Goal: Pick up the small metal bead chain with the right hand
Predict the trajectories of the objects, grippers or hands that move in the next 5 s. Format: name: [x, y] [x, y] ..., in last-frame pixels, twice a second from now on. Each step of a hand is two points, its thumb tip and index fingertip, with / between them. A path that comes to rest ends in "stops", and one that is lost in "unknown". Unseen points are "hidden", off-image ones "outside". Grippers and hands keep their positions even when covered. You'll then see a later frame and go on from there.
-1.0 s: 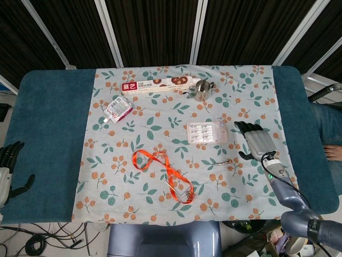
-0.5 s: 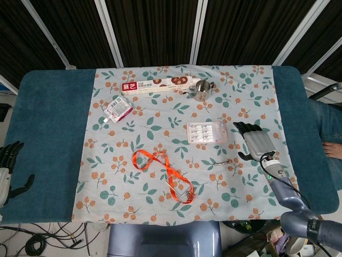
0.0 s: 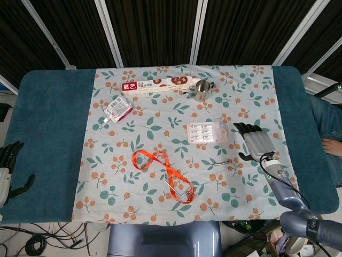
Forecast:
right robot hand: [240, 154]/[234, 123] [244, 166]/[236, 140] [238, 169]/[232, 152] [230, 167]/[226, 156] [228, 167]/[225, 158] [227, 166]/[225, 160] [226, 165]/[224, 161] stops
human hand: [333, 140]/[321, 139] [332, 139]/[321, 138] [333, 140]/[321, 140] [334, 143]/[322, 143] [335, 145]/[323, 146] [336, 146]/[324, 147] [335, 145]/[323, 145] [334, 142]/[322, 143] stops

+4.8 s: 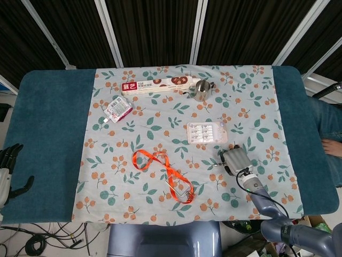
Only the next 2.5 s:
small metal bead chain: [222, 164] [222, 165] [222, 166] [223, 164] [224, 155] [213, 139]
right robot hand: [226, 167]/[223, 162] [225, 167]/[223, 163] [224, 167]/[223, 164] [225, 165]/[224, 162] [227, 157]/[227, 153] [215, 141]/[216, 137]
human hand: [333, 140]/[321, 140] [334, 143]/[322, 143] [335, 145]/[324, 146] stops

